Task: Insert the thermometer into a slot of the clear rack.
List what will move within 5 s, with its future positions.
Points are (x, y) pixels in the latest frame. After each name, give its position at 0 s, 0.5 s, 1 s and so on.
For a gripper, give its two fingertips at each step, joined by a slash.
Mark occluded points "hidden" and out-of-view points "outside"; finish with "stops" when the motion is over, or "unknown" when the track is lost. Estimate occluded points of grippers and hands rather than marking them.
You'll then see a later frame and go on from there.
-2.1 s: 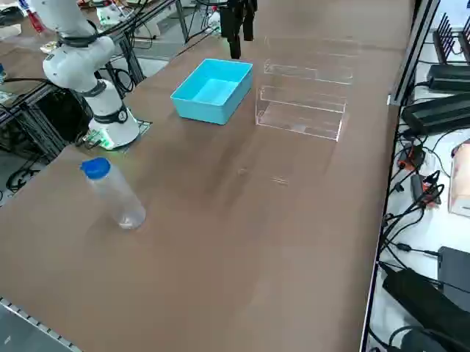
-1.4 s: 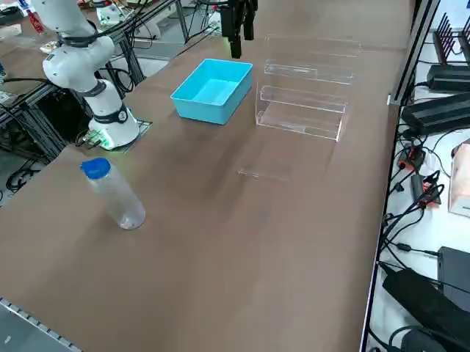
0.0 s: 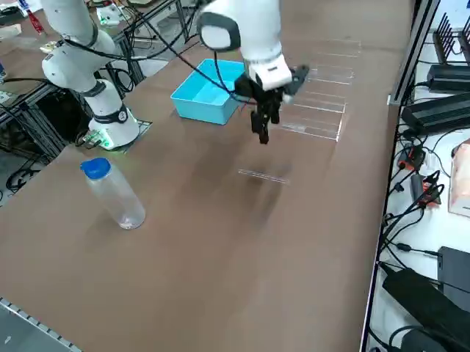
clear glass thermometer: (263, 176) (263, 176) (263, 176) (263, 176) (263, 176) (263, 176) (265, 173) (268, 167) (269, 147) (273, 126) (280, 105)
gripper: (264, 143)/(276, 123) (263, 165)/(274, 147) (263, 176)/(273, 158) (263, 184)/(272, 166) (262, 187)/(270, 171) (263, 186)/(269, 176) (266, 183)/(268, 179) (270, 175)/(272, 171) (270, 157)/(272, 152) (273, 126)/(275, 122) (280, 108)/(283, 104)

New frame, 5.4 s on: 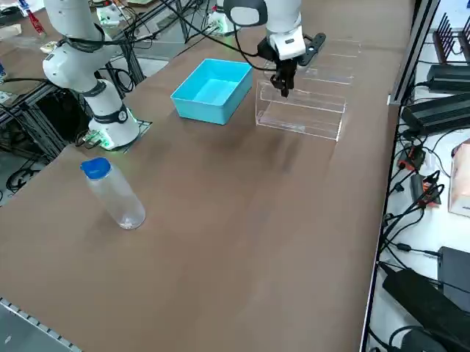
clear glass thermometer: (284, 89) (292, 85) (300, 81) (299, 85) (299, 88) (299, 91) (298, 93) (297, 95) stops
gripper: (286, 95)/(289, 91) (296, 92)/(299, 87) (301, 87)/(304, 83) (300, 92)/(303, 88) (301, 95)/(303, 90) (300, 95)/(302, 91) (299, 98)/(301, 94) (299, 99)/(301, 95) (299, 98)/(301, 94) (298, 100)/(303, 89) (297, 100)/(306, 82)

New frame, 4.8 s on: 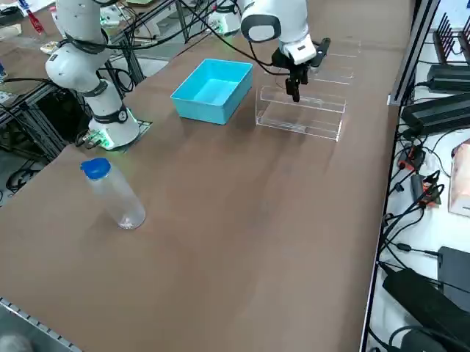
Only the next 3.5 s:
gripper: (297, 101)/(305, 85) (294, 98)/(304, 81) (280, 98)/(288, 80) (264, 90)/(272, 72) (236, 76)/(248, 59) (231, 56)/(242, 40) (228, 51)/(239, 35) (226, 52)/(237, 36)

